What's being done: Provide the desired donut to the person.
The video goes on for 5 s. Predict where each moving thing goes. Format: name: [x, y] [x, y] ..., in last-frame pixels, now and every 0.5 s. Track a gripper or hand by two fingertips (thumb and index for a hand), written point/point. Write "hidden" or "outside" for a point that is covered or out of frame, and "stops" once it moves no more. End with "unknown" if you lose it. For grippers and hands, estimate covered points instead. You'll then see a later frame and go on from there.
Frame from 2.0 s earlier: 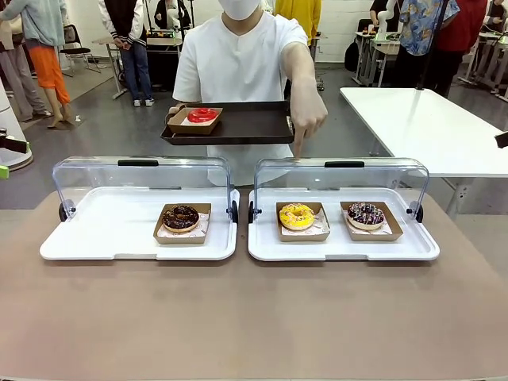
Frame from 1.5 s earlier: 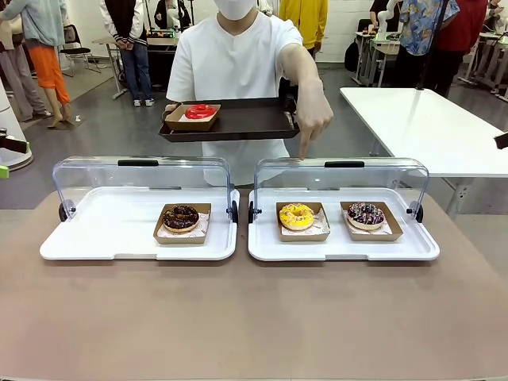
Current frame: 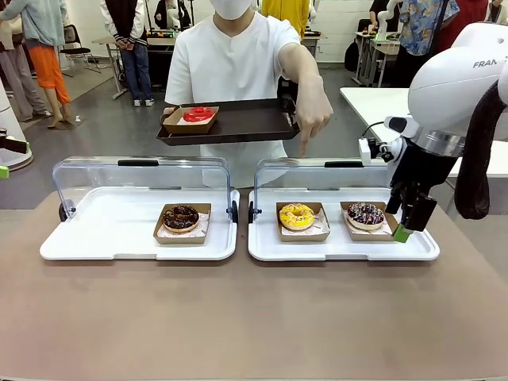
red donut in paper box: [191, 120] [195, 119] [198, 119] [199, 119] [200, 120] [201, 120] [202, 121] stops
black serving tray: [229, 121] [232, 121] [234, 121] [235, 122] [235, 123] [236, 124] [237, 125] [238, 126] stops
hand on the left: [165, 112]/[174, 120] [168, 111]/[176, 119] [172, 109]/[178, 119] [173, 109]/[179, 119] [174, 110]/[179, 120] [175, 110]/[180, 120] stops
hand on the right: [300, 133]/[302, 158] [301, 133]/[304, 158] [303, 133]/[305, 158] [300, 133]/[302, 157] [292, 134]/[293, 157] [292, 134]/[292, 156] [298, 129]/[299, 149] [304, 121]/[306, 137] [305, 116]/[308, 133] [302, 111]/[306, 133] [301, 112]/[306, 133]
robot's right gripper: [390, 214]/[397, 240] [391, 214]/[399, 240] [390, 214]/[397, 240] [342, 208]/[344, 231] [307, 212]/[308, 234] [305, 212]/[306, 234] [307, 211]/[309, 234] [313, 216]/[316, 239] [317, 223]/[321, 246] stops

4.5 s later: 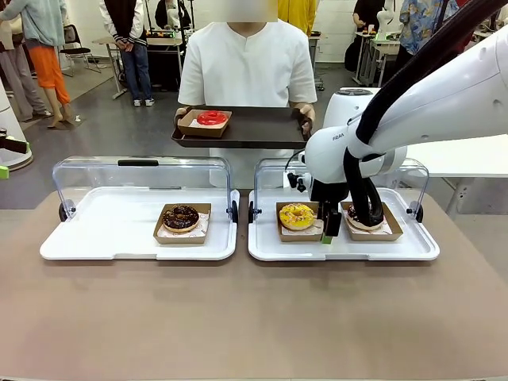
yellow donut in paper box: [302, 221] [302, 221] [302, 221] [302, 221] [303, 223] [302, 223] [300, 223] [302, 224] [300, 221] [302, 196] [305, 171]
hand on the left: [178, 112]/[179, 123] [178, 112]/[179, 123] [178, 111]/[179, 124] [178, 111]/[179, 124] [178, 112]/[179, 124] [177, 112]/[178, 125] [184, 113]/[175, 126] [186, 110]/[175, 123] [187, 109]/[177, 122] [182, 113]/[171, 125] [177, 117]/[166, 129]
robot's right gripper: [320, 221]/[324, 243] [319, 221]/[322, 244] [317, 226]/[320, 248] [317, 240]/[318, 247] [317, 243]/[318, 245] [317, 244]/[317, 244] [316, 238]/[316, 239] [323, 238]/[323, 238] [327, 235]/[328, 236] [325, 196]/[325, 197] [330, 188]/[330, 188]

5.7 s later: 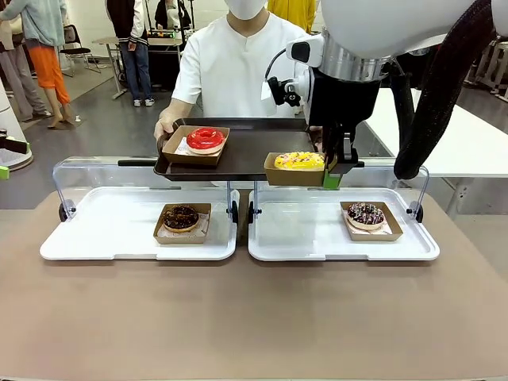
yellow donut in paper box: [302, 169] [302, 169] [302, 169] [294, 128] [285, 98] [282, 109] [283, 120] [283, 130] [283, 133] stops
robot's right gripper: [329, 186]/[329, 186] [329, 186]/[329, 186] [329, 186]/[329, 186] [321, 156]/[321, 157] [308, 110]/[308, 110] [303, 113]/[303, 113] [305, 127]/[305, 127] [304, 137]/[304, 137] [303, 141]/[303, 142] [303, 142]/[303, 143] [303, 137]/[304, 145]

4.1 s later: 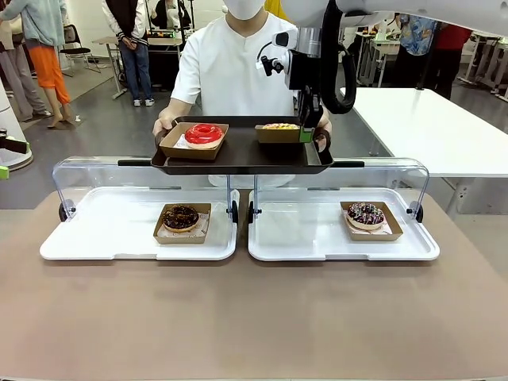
yellow donut in paper box: [283, 133] [284, 135] [285, 137] [286, 138] [287, 138] [287, 137] [287, 137] [290, 134] [309, 124] [339, 113] [376, 104]
red donut in paper box: [194, 141] [194, 140] [195, 139] [195, 139] [197, 139] [197, 138] [196, 138] [201, 135] [231, 126] [279, 120] [345, 119]
black serving tray: [242, 144] [242, 144] [243, 143] [243, 143] [244, 143] [245, 142] [244, 141] [247, 138] [270, 128] [310, 120] [361, 115]
hand on the left: [170, 128]/[157, 138] [170, 127]/[158, 138] [171, 127]/[158, 138] [171, 126]/[159, 137] [172, 126]/[159, 137] [172, 126]/[160, 137] [171, 125]/[158, 137] [175, 124]/[164, 135] [203, 116]/[198, 128] [249, 114]/[251, 126] [318, 119]/[323, 129]
hand on the right: [314, 126]/[320, 148] [315, 126]/[320, 148] [315, 125]/[320, 147] [315, 125]/[320, 146] [316, 125]/[320, 146] [315, 123]/[321, 144] [312, 121]/[320, 143] [311, 119]/[321, 139] [322, 110]/[332, 122] [337, 100]/[347, 107] [354, 93]/[365, 97]
robot's right gripper: [303, 141]/[303, 142] [303, 143]/[303, 143] [303, 132]/[305, 146] [303, 133]/[306, 146] [303, 130]/[307, 145] [309, 127]/[314, 143] [364, 130]/[377, 149] [412, 126]/[425, 147] [418, 133]/[431, 155] [418, 133]/[431, 155] [449, 143]/[473, 163]

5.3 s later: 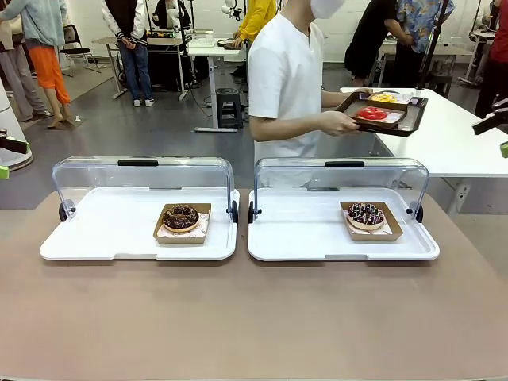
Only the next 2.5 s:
yellow donut in paper box: [389, 101] [402, 106] [414, 112] [425, 119] [426, 122] [428, 124]
red donut in paper box: [378, 117] [408, 123] [437, 129] [449, 137] [451, 140] [452, 143]
black serving tray: [381, 113] [404, 117] [426, 121] [437, 129] [438, 132] [439, 135]
hand on the left: [356, 121]/[357, 128] [396, 130]/[394, 137] [437, 139]/[430, 145] [452, 146]/[452, 153] [453, 150]/[455, 158] [454, 153]/[457, 163]
hand on the right: [359, 90]/[371, 93] [376, 94]/[381, 99] [394, 98]/[391, 105] [402, 110]/[398, 115] [405, 112]/[401, 117] [408, 115]/[404, 120]
robot's right gripper: [475, 131]/[501, 151] [490, 160]/outside [483, 164]/[502, 180] stops

